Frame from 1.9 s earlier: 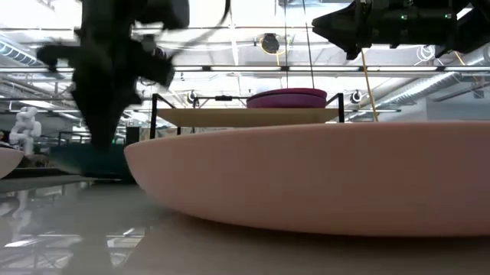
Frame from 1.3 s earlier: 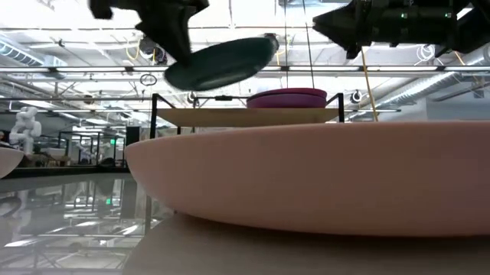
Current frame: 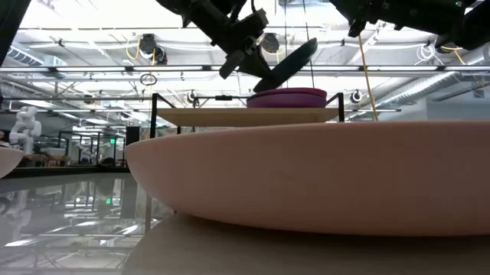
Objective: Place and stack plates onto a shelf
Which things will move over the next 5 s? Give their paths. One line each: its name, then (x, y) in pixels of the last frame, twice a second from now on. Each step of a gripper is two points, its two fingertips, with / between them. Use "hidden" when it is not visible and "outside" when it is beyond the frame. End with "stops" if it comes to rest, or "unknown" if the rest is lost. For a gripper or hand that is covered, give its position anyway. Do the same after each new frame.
dark teal plate: (286, 67) (286, 75) (285, 82) (285, 89) (286, 95) stops
robot's left gripper: (271, 77)/(271, 78) (271, 77)/(270, 79) (268, 79)/(267, 81) (270, 76)/(269, 78) (264, 56)/(263, 62) (229, 3)/(231, 3) (195, 17)/(197, 13) (182, 39)/(183, 35) (156, 35)/(158, 31) (141, 38)/(144, 34) (141, 39)/(144, 34)
robot's right gripper: outside outside outside outside outside outside/(321, 2) (317, 44)/(319, 49) (316, 39)/(319, 43) (323, 38)/(325, 41) (341, 55)/(342, 57) (357, 100)/(359, 101)

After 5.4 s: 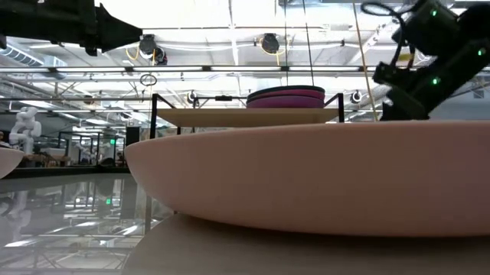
dark green plate: hidden hidden hidden hidden hidden (352, 71) (275, 30) (218, 60) (219, 82) (220, 100) (215, 97)
purple plate: (286, 103) (286, 103) (286, 103) (286, 103) (286, 103) (286, 103) (286, 103) (286, 103) (291, 104) (296, 105) (296, 105)
robot's right gripper: (365, 132)/(368, 132) (370, 146)/(373, 145) (374, 156)/(378, 155) (378, 160)/(379, 159) (357, 125)/(357, 125) (338, 50)/(338, 50) outside (220, 33)/(220, 33) (209, 74)/(209, 74) (216, 88)/(216, 88) (208, 76)/(209, 76)

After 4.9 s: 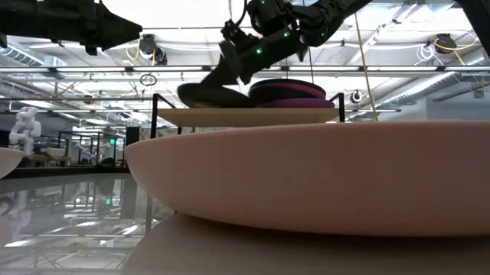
dark green plate: (216, 98) (210, 93) (209, 101) (210, 99) (209, 100) (209, 101) (208, 101) (206, 100) stops
purple plate: (296, 105) (296, 105) (296, 105) (296, 105) (296, 105) (294, 105) (291, 105) (288, 105) stops
robot's left gripper: (141, 36)/(144, 30) (141, 36)/(144, 30) (141, 36)/(144, 30) (142, 35)/(144, 28) (151, 40)/(154, 34) (156, 42)/(158, 36) (156, 42)/(158, 36) (156, 42)/(158, 36) (156, 48)/(158, 42) (162, 42)/(162, 36) (145, 94)/(131, 83)
robot's right gripper: (211, 81)/(211, 81) (207, 71)/(207, 72) (207, 64)/(210, 66) (268, 44)/(272, 44) (328, 66)/(331, 65) (343, 102)/(343, 102) (330, 103)/(330, 103) (328, 102)/(328, 102) (332, 77)/(332, 77) (327, 51)/(327, 51) (340, 42)/(340, 42)

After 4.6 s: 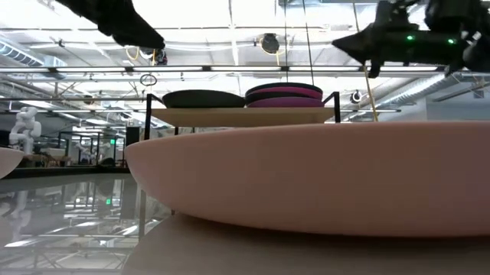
beige plate: (6, 162) (6, 162) (6, 162) (6, 162) (6, 162) (13, 152) (108, 72) (177, 37) (191, 61) (202, 81) (202, 86)
robot's left gripper: (165, 47)/(163, 41) (131, 109)/(116, 98) (73, 139)/(47, 123) (51, 136)/(18, 116) (39, 158)/(3, 142) outside (130, 78)/(129, 77) (202, 31)/(202, 31) (198, 46)/(198, 46) (193, 85)/(193, 84) (191, 88)/(192, 87)
robot's right gripper: (332, 44)/(332, 44) (340, 41)/(340, 41) (339, 42)/(339, 42) (339, 42)/(339, 42) (340, 38)/(340, 38) (341, 40)/(341, 40) (340, 41)/(340, 41) (334, 46)/(334, 46) (335, 40)/(335, 40) stops

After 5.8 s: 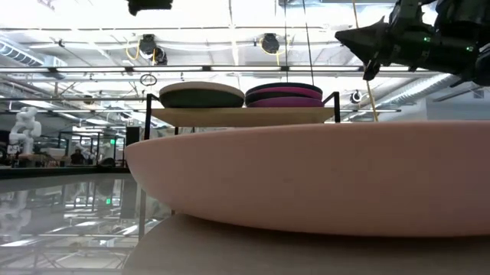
dark teal plate: hidden hidden hidden hidden hidden hidden hidden hidden hidden (309, 77) (298, 9)
robot's left gripper: (173, 9)/(174, 4) (161, 22)/(160, 14) (163, 55)/(162, 49) (163, 55)/(163, 50) (161, 52)/(163, 47) (161, 52)/(163, 48) (167, 66)/(168, 63) (167, 67)/(169, 64) (167, 66)/(169, 63) (167, 65)/(169, 61) (167, 60)/(169, 56)
robot's right gripper: (335, 35)/(335, 35) (305, 38)/(305, 38) (311, 10)/(311, 10) (350, 76)/(350, 76) (352, 93)/(352, 94) (366, 91)/(363, 104) (391, 129)/(386, 142) (403, 170)/(398, 175) (393, 144)/(392, 145) (322, 36)/(322, 36) outside

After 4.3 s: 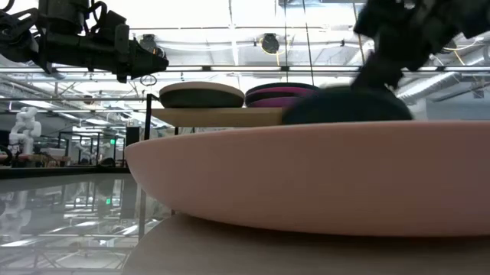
dark teal plate: (347, 120) (302, 36) (255, 24) (219, 48) (206, 71) (203, 82) (202, 89) stops
robot's left gripper: (167, 66)/(169, 62) (167, 62)/(169, 58) (167, 55)/(169, 52) (151, 40)/(154, 36) (152, 41)/(155, 37) (152, 42)/(155, 38) (152, 11)/(150, 5) (157, 4)/outside (198, 51)/(193, 43) (229, 107)/(221, 94) (247, 162)/(241, 154)
robot's right gripper: (353, 85)/(353, 85) outside outside (215, 29)/(215, 29) (205, 51)/(205, 51) (203, 42)/(205, 45) outside outside outside/(299, 5) outside outside

